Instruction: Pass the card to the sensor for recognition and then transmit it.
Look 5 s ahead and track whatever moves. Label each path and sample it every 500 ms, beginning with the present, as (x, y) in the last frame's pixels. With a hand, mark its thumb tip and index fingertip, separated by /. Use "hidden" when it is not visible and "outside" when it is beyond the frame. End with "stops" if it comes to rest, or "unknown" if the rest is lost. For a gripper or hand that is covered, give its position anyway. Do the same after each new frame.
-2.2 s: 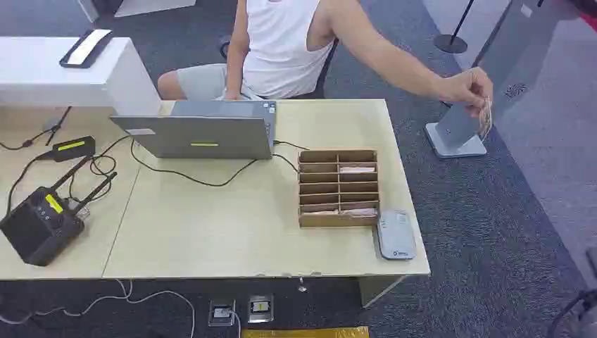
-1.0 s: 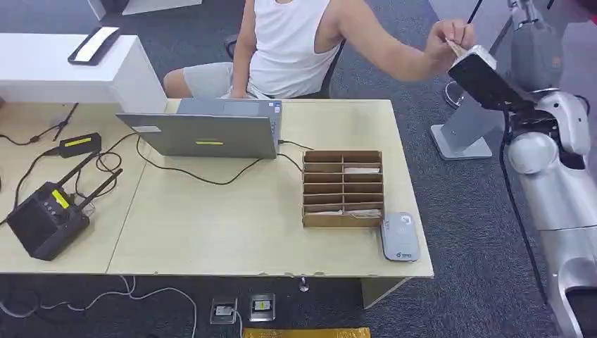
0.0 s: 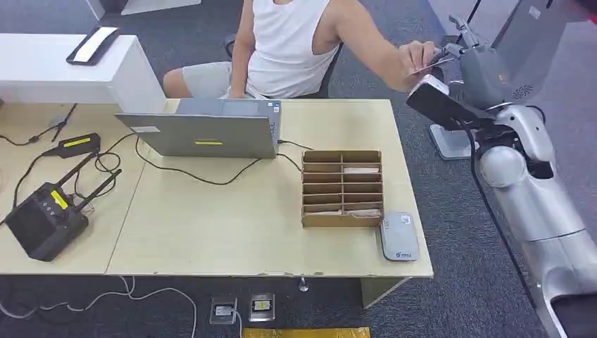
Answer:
yellow patterned card: (432, 66) (426, 108) (421, 150) (412, 187) (401, 211) (400, 220) (408, 222) (422, 189) (432, 141) (415, 122) (388, 119)
black smartphone: (93, 46) (115, 38) (137, 31) (188, 43) (218, 65) (220, 67) (220, 68) (219, 67) (217, 62) (218, 60) (222, 62)
robot hand: (440, 70)/(434, 59) (434, 110)/(427, 101) (427, 150)/(421, 144) (419, 186)/(413, 180) (408, 209)/(403, 204) (406, 218)/(400, 213) (410, 220)/(404, 216) (422, 189)/(415, 184) (431, 143)/(423, 138) (418, 124)/(414, 114) (397, 120)/(398, 104)
human hand on the left: (241, 101)/(233, 107) (212, 69)/(192, 74) (182, 38)/(152, 41) (204, 38)/(176, 41) (229, 57)/(210, 59) (234, 62)/(213, 61) (235, 65)/(214, 63) (228, 61)/(213, 64) (223, 55)/(212, 60) stops
human hand on the right: (415, 71)/(426, 65) (336, 68)/(339, 67) (257, 65)/(252, 69) (218, 59)/(206, 71) (218, 67)/(211, 74) (215, 72)/(209, 77) (215, 72)/(209, 78) (216, 69)/(210, 75) (255, 63)/(251, 73) (300, 73)/(295, 83) (333, 92)/(324, 100)

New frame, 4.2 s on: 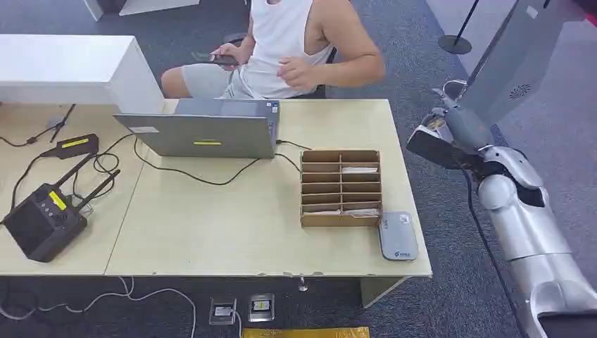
yellow patterned card: (432, 124) (404, 121) (377, 118) (355, 118) (341, 123) (328, 128) (320, 131) stops
black smartphone: (215, 59) (220, 61) (224, 63) (225, 66) (222, 71) (218, 76) stops
robot hand: (431, 126)/(424, 120) (409, 122)/(408, 110) (388, 118)/(392, 100) (374, 126)/(382, 99) (372, 151)/(380, 110) (371, 176)/(379, 121) (364, 204)/(371, 140) (363, 210)/(372, 144) (361, 214)/(373, 148) (355, 225)/(367, 161) (348, 236)/(357, 175)
human hand on the left: (221, 51)/(211, 57) (222, 53)/(212, 59) (222, 56)/(214, 62) (223, 59)/(214, 65) (225, 65)/(214, 68) (226, 71)/(214, 71) (227, 73)/(214, 72) stops
human hand on the right: (281, 62)/(278, 73) (313, 80)/(307, 90) (346, 99)/(335, 107) (348, 106)/(334, 113) (303, 94)/(289, 103) (259, 83)/(243, 94) (232, 77)/(215, 87) stops

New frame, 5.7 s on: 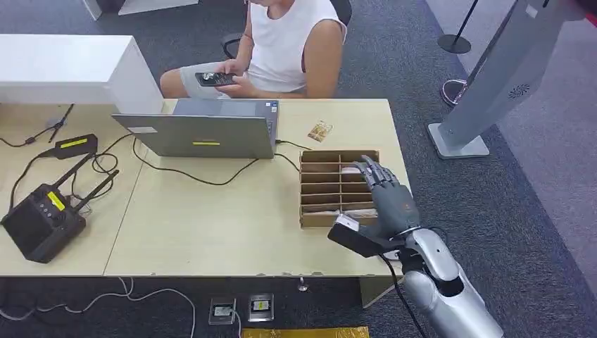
pale printed card: (361, 213) (361, 213) (361, 213) (361, 213) (361, 213) (361, 213) (361, 213) (358, 215) (357, 216) (385, 116) (390, 99)
robot hand: (346, 222)/(354, 163) (346, 223)/(352, 166) (348, 226)/(352, 172) (354, 229)/(359, 182) (357, 229)/(362, 188) (358, 229)/(362, 192) (357, 227)/(361, 185) (363, 215)/(354, 212) (361, 216)/(354, 213) (399, 115)/(395, 104) (403, 97)/(397, 87)
human hand on the left: (227, 72)/(215, 74) (226, 72)/(216, 74) (227, 72)/(216, 74) (228, 74)/(216, 73) (227, 74)/(216, 73) (226, 72)/(215, 73) (223, 71)/(215, 73) (216, 64)/(215, 58) (219, 69)/(221, 79) (217, 77)/(219, 88) (217, 78)/(219, 89)
human hand on the right: (233, 78)/(215, 88) (232, 79)/(215, 89) (233, 78)/(215, 88) (232, 78)/(215, 88) (232, 78)/(215, 87) (231, 78)/(215, 87) (231, 78)/(215, 87) (235, 63)/(224, 81) (321, 77)/(316, 86) (359, 97)/(376, 120) (373, 103)/(394, 97)

